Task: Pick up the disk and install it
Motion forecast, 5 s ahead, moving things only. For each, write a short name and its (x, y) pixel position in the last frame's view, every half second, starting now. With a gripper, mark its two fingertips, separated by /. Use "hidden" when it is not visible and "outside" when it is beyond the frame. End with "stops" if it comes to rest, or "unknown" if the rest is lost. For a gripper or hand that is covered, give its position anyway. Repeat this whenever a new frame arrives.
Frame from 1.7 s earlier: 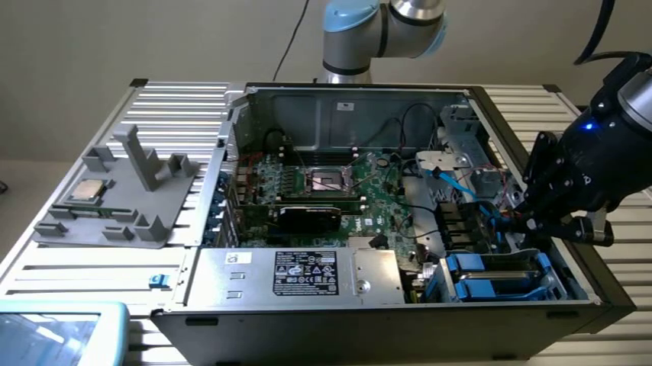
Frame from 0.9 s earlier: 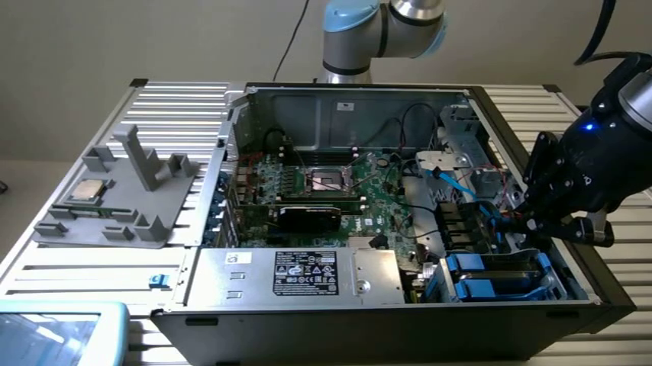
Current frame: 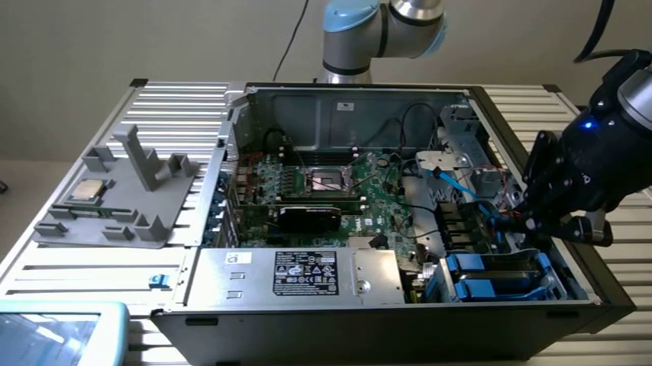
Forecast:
drive cable bundle with connector: (505, 221) (507, 219) (509, 218) (510, 220) (511, 221) (512, 223) (513, 226) (513, 229) (512, 231) stops
gripper: (517, 229)/(515, 223) (518, 227)/(517, 221) (521, 228)/(519, 221) (523, 231)/(522, 225) (524, 232)/(522, 226) (527, 238)/(525, 232) (527, 241)/(525, 235) (527, 242)/(525, 236) (524, 247)/(521, 241) (523, 248)/(521, 242) (526, 253)/(523, 247)

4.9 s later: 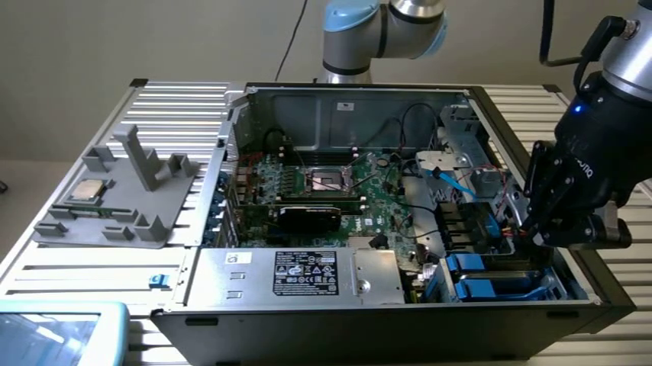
drive cable bundle with connector: (512, 235) (512, 235) (512, 235) (512, 235) (513, 232) (513, 226) (513, 222) stops
gripper: (526, 253)/(523, 246) (526, 254)/(524, 247) (527, 255)/(524, 248) (527, 255)/(525, 248) (528, 256)/(524, 247) (532, 265)/(521, 238) (538, 270)/(520, 229) (539, 271)/(521, 227) (540, 270)/(521, 225) (543, 270)/(522, 219) (545, 266)/(524, 216)

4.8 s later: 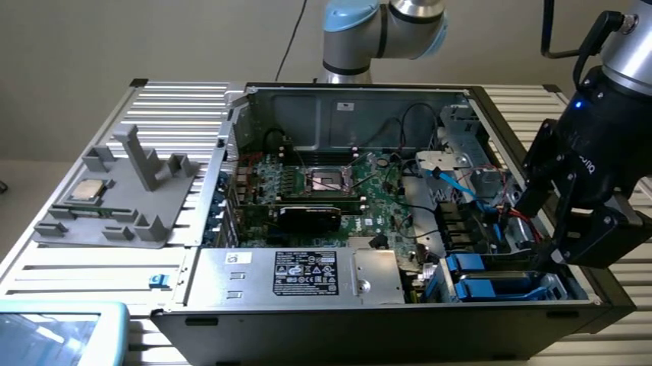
gripper: (544, 268)/(523, 217) (547, 264)/(526, 213) (550, 260)/(530, 209) (557, 254)/(536, 203) (564, 252)/(540, 198) (566, 254)/(540, 196) (566, 254)/(540, 196) (566, 254)/(540, 196) (565, 255)/(539, 196) (564, 261)/(538, 200) (562, 268)/(536, 205)

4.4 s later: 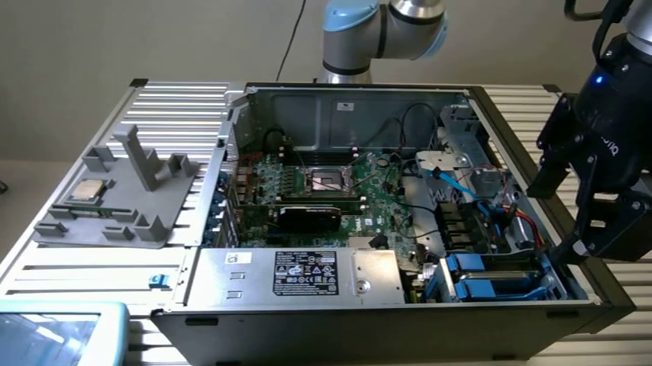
gripper: (564, 260)/(538, 199) (562, 266)/(536, 204) (559, 270)/(533, 206) (562, 270)/(529, 206) (565, 270)/(525, 206) (568, 270)/(522, 206) (570, 269)/(518, 206) (572, 267)/(515, 207) (570, 265)/(512, 205) (569, 265)/(511, 205) (564, 268)/(506, 205)

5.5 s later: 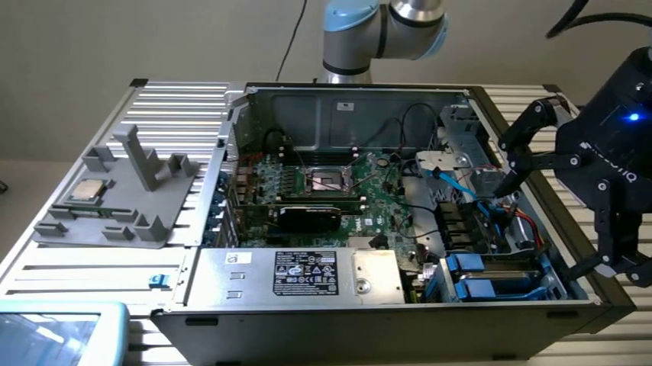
gripper: (571, 273)/(504, 199) (559, 263)/(502, 195) (550, 254)/(508, 200) (544, 244)/(515, 206) (547, 252)/(522, 217) (553, 263)/(527, 226) (555, 267)/(530, 229) (561, 269)/(537, 231) (567, 273)/(544, 234) (572, 279)/(549, 240) (567, 279)/(546, 244)

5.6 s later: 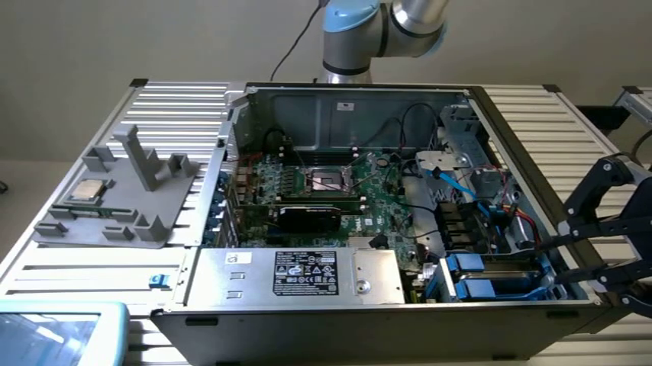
gripper: (563, 276)/(547, 248) (562, 280)/(546, 251) (559, 283)/(543, 255) (554, 280)/(538, 253) (551, 274)/(536, 248) (551, 274)/(536, 248) (546, 274)/(531, 248) (542, 273)/(528, 247) stops

